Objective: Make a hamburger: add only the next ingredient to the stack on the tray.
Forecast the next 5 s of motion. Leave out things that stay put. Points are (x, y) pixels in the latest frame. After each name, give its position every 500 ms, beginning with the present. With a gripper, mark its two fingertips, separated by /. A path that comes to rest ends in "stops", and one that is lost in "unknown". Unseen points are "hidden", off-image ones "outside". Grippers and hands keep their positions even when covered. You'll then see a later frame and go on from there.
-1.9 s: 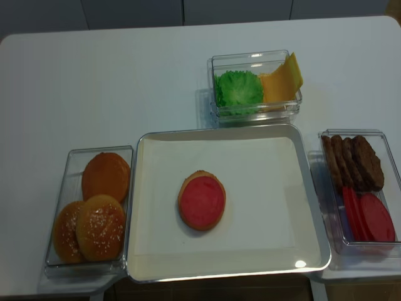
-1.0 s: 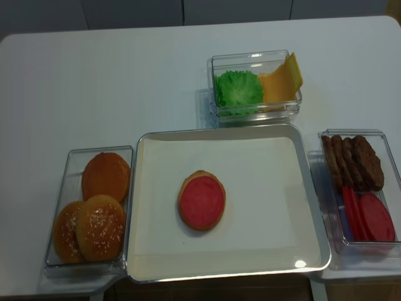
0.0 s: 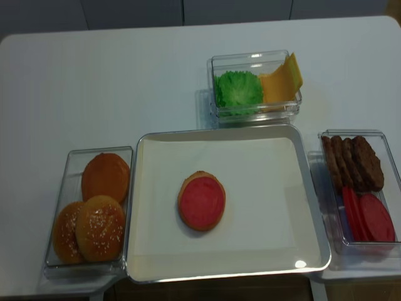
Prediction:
brown meat patty: (332, 164) (332, 164) (332, 164) (332, 164) (332, 164) (332, 164) (332, 165) (333, 166) (334, 165) (339, 156) (340, 147)
black robot gripper: outside outside outside (358, 135)/(388, 132) (330, 153)/(355, 147) (326, 159)/(349, 153) (323, 162)/(344, 157) (326, 160)/(340, 157) (329, 158)/(338, 156) (334, 147)/(344, 145) (336, 137)/(347, 136)

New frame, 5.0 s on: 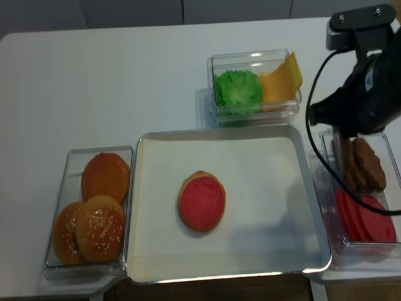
brown meat patty: (343, 147) (303, 151) (262, 155) (238, 159) (224, 164) (218, 167) (216, 169) (214, 171) (198, 191) (194, 196) (194, 196)
black robot gripper: (340, 136)/(350, 135) (299, 145)/(311, 144) (258, 153)/(271, 153) (233, 161)/(247, 160) (219, 167)/(232, 166) (212, 170)/(224, 170) (209, 171)/(221, 173) (206, 172)/(217, 176) (200, 155)/(211, 181) (229, 150)/(240, 181) (309, 139)/(334, 149)

